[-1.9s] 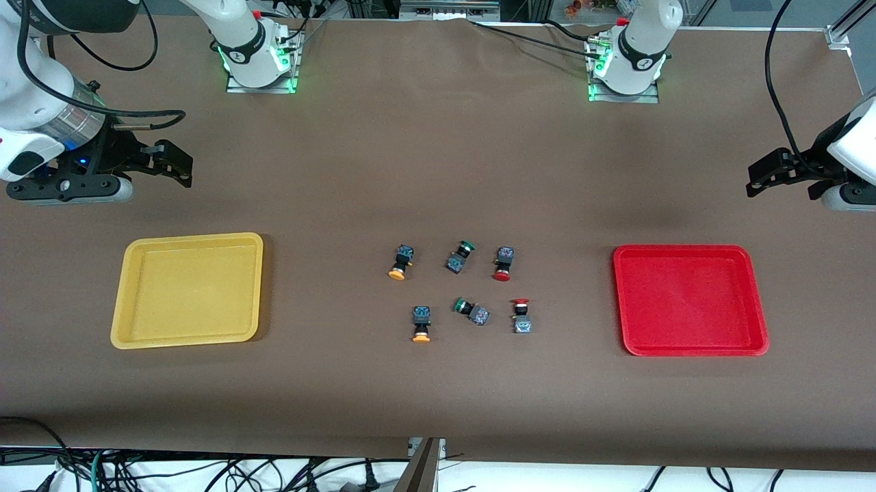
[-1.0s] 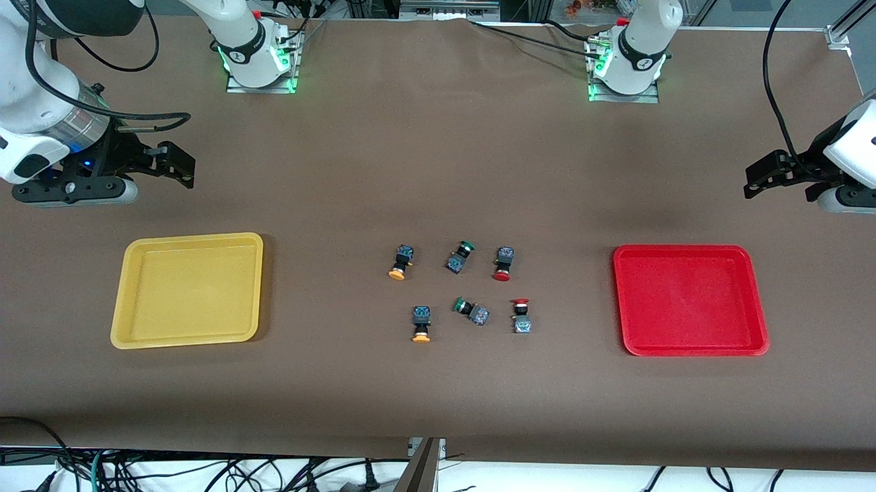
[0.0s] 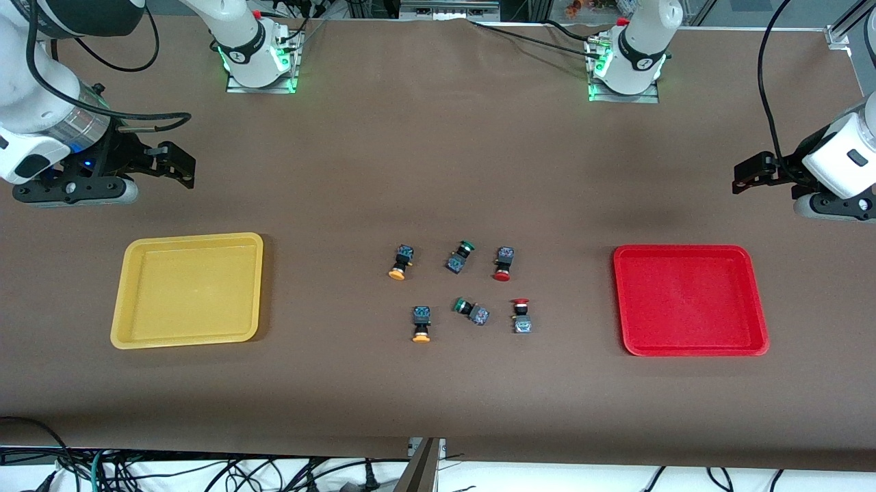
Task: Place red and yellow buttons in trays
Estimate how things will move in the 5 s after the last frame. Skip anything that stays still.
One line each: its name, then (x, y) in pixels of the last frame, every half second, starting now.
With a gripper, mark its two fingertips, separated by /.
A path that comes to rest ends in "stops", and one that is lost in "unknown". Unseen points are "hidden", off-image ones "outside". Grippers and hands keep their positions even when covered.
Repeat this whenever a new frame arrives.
yellow push button: (401, 262) (401, 262) (401, 262) (401, 262) (401, 262) (401, 262) (401, 262) (401, 262) (387, 260) (325, 266) (223, 282)
robot's left gripper: (735, 189)/(790, 193) (644, 244)/(692, 251) (560, 310)/(601, 307) (514, 327)/(550, 323) (502, 325)/(537, 323) (505, 324)/(532, 323) (528, 324)/(544, 324) (624, 306)/(644, 310) (699, 291)/(717, 298) (665, 296)/(683, 303) (653, 287)/(688, 305)
robot's right gripper: (134, 187)/(189, 185) (133, 188)/(189, 185) (137, 187)/(193, 184) (183, 218)/(235, 210) (230, 235)/(276, 227) (308, 253)/(350, 247) (379, 260)/(415, 262) (388, 248)/(419, 254) (392, 247)/(406, 249) (317, 253)/(334, 253) (211, 269)/(227, 265)

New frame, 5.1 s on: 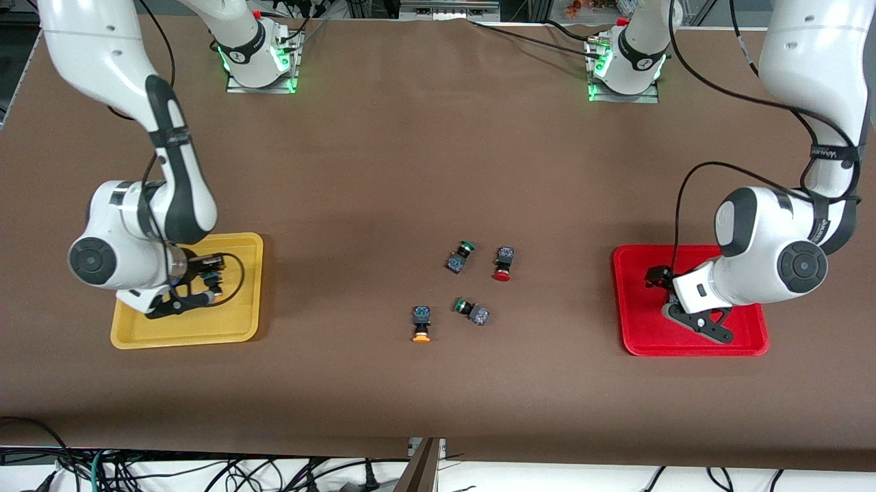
yellow push button: (422, 324) (422, 324) (422, 324) (422, 324) (422, 324) (422, 324) (419, 324) (413, 325) (326, 319) (251, 305) (240, 281)
red push button: (504, 264) (504, 264) hidden hidden hidden hidden hidden (724, 297) (716, 300) (709, 302) (709, 302)
robot's left gripper: (648, 284)/(685, 302) (545, 267)/(583, 278) (493, 261)/(529, 268) (491, 262)/(519, 268) (502, 267)/(517, 269) (577, 276)/(595, 276) (670, 287)/(688, 290) (713, 296)/(729, 301) (704, 298)/(722, 304) (703, 292)/(741, 304) (729, 252)/(780, 261)
robot's right gripper: (203, 271)/(219, 267) (200, 283)/(227, 276) (257, 290)/(293, 283) (351, 293)/(388, 291) (390, 303)/(424, 304) (403, 316)/(438, 315) (410, 320)/(442, 317) (411, 323)/(427, 322) (319, 327)/(336, 320) (224, 298)/(240, 291) (222, 277)/(237, 270)

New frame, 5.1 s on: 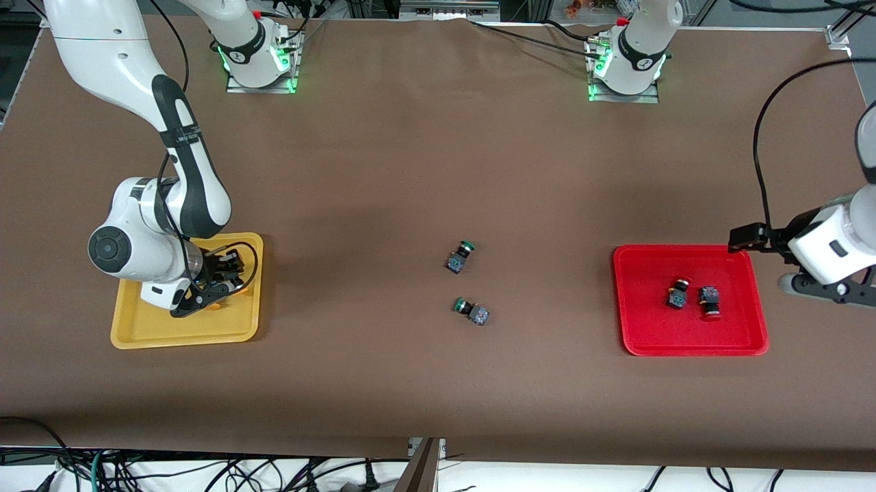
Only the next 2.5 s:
robot's left gripper: (732, 248)/(784, 257) (740, 206)/(796, 206) (745, 190)/(800, 189) stops
robot's right gripper: (221, 277)/(238, 269) (214, 281)/(252, 266) (205, 238)/(249, 225) (151, 186)/(200, 175) (128, 190)/(179, 181) (138, 184)/(190, 177)

